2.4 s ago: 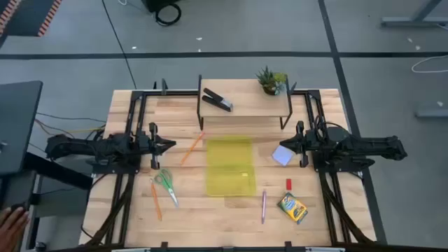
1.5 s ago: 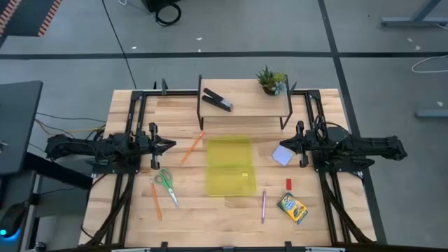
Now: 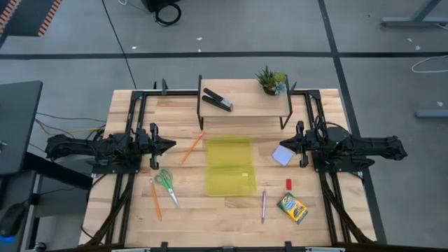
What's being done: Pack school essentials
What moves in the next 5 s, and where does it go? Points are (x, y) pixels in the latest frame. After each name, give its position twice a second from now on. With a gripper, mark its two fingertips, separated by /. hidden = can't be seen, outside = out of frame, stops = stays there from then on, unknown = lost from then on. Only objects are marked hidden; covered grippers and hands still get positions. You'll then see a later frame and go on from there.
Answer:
robot's left gripper: (176, 142)/(176, 143) (172, 134)/(172, 135) stops
robot's right gripper: (280, 144)/(280, 143) (282, 131)/(282, 131) (284, 123)/(284, 123) (275, 142)/(275, 142) (272, 169)/(272, 168) (276, 193)/(277, 183) (277, 193)/(285, 182) (279, 202)/(287, 190) (281, 199)/(292, 185) (284, 202)/(294, 187) (291, 212)/(298, 195)

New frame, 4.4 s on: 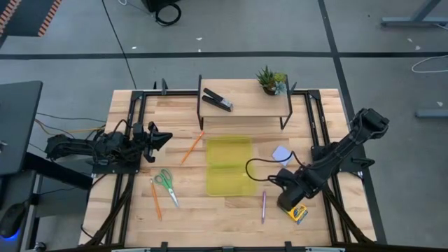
robot's right gripper: (283, 201)/(293, 186) (291, 211)/(299, 195) (289, 214)/(298, 198) (277, 220)/(287, 203) (285, 210)/(297, 196) (285, 210)/(296, 197) (285, 212)/(295, 198) (286, 212)/(296, 198) (286, 209)/(297, 196) (287, 210)/(298, 196) (288, 204)/(298, 192)

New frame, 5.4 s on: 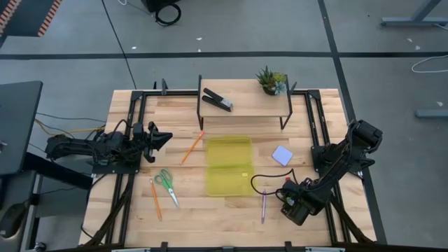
crayon box: (294, 201) (291, 201) (286, 200) hidden hidden hidden hidden hidden (222, 177) stops
robot's right gripper: (288, 205)/(299, 193) (287, 207)/(297, 194) (277, 207)/(286, 193) (263, 195)/(269, 180) (250, 183)/(255, 167) (236, 180)/(239, 162) (225, 183)/(226, 166) (213, 186)/(212, 169) (217, 187)/(214, 170) stops

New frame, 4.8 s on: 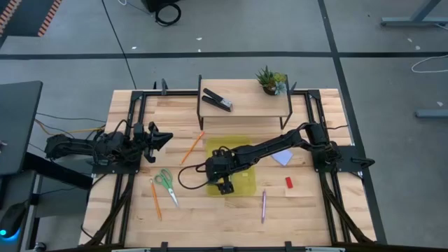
robot's right gripper: (217, 186)/(214, 169) (218, 185)/(215, 168) (208, 181)/(206, 162) (204, 176)/(204, 157) (206, 176)/(206, 157) (210, 173)/(211, 155) (223, 180)/(222, 161) (254, 211)/(243, 193) (277, 220)/(266, 206) (270, 218)/(270, 202) (262, 209)/(273, 200)

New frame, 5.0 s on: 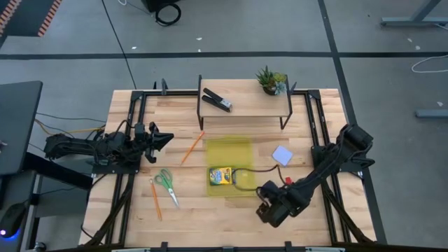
purple pen: (264, 206) (264, 206) (264, 206) (269, 207) (270, 207) (270, 207) (270, 207) (273, 209) stops
robot's right gripper: (262, 209)/(273, 200) (262, 197)/(275, 191) (261, 194)/(274, 190) (265, 195)/(278, 192) (266, 199)/(280, 195) (270, 203)/(283, 203) (272, 201)/(282, 201) (277, 202)/(282, 201) (277, 201)/(280, 200) (273, 205)/(276, 204) (264, 198)/(267, 196)

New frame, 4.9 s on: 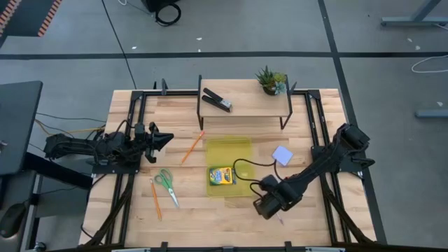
purple pen: (274, 211) hidden hidden hidden (234, 188) stops
robot's right gripper: (270, 202)/(272, 201) (247, 185)/(248, 183) (231, 180)/(231, 177) (232, 189)/(232, 186) (235, 194)/(234, 188) (242, 191)/(242, 184) (251, 180)/(251, 173) (269, 166)/(272, 160) (278, 162)/(283, 152) (278, 163)/(282, 150) (277, 163)/(283, 148)

